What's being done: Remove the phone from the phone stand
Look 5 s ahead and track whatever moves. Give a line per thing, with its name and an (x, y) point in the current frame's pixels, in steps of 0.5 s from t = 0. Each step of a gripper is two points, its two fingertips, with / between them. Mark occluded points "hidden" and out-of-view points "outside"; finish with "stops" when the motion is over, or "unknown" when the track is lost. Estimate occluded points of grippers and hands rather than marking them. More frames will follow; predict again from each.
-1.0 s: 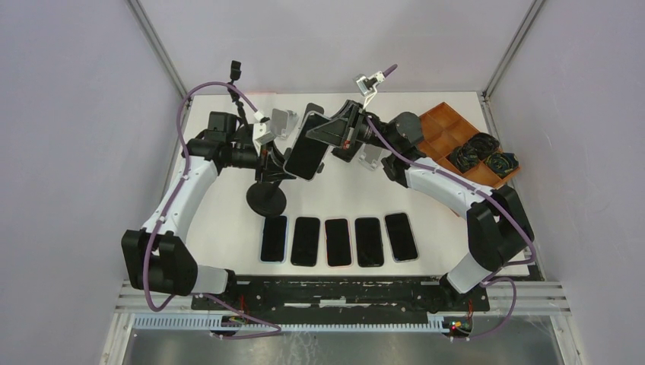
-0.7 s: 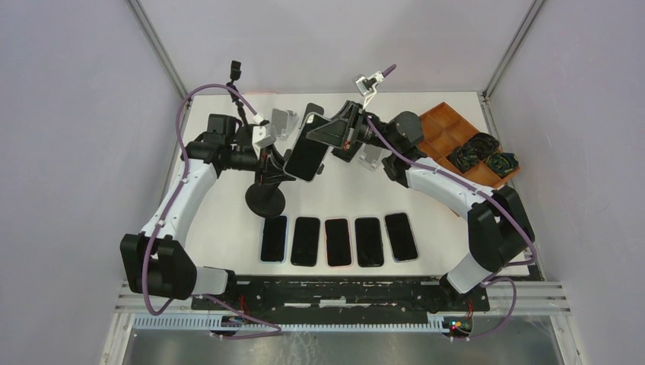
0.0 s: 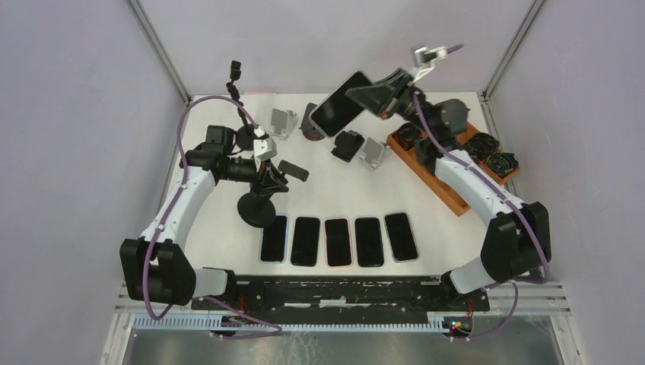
black smartphone: (341, 104) (373, 101) (406, 189) (423, 215) (424, 231) (426, 234) (430, 235) stops
black clamp phone stand with round base: (267, 195) (267, 177) (289, 131) (300, 129) (302, 138) (308, 144) (314, 144) stops
robot's left gripper: (289, 183)/(289, 188) (287, 164)/(289, 168) (304, 112)/(307, 116) (312, 113)/(314, 115) (310, 129)/(313, 131) (306, 121)/(315, 130) (295, 110)/(308, 124) (265, 111)/(282, 124) (239, 138)/(259, 146) (223, 146)/(248, 149) (229, 166)/(253, 169)
robot's right gripper: (345, 92)/(345, 90) (377, 87)/(379, 86) (404, 182)/(407, 182) (419, 208)/(422, 207) (412, 219)/(416, 218) (416, 226)/(421, 225) (420, 223)/(436, 223) (422, 222)/(441, 226) (421, 204)/(450, 210) (444, 159)/(474, 169) (450, 187)/(479, 196)

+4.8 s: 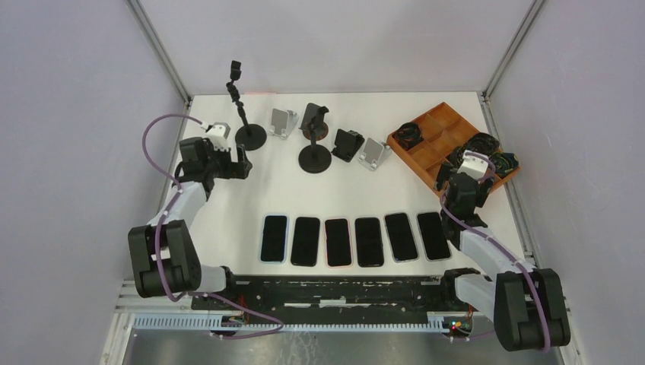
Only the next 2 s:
robot's left gripper: (227, 161)/(251, 164) (231, 178)/(255, 181) (229, 173)/(254, 176) (232, 167)/(257, 169) (232, 169)/(257, 170)
robot's right gripper: (449, 175)/(478, 184) (455, 190)/(484, 201) (456, 176)/(485, 187) (442, 175)/(473, 179) (441, 176)/(472, 179)

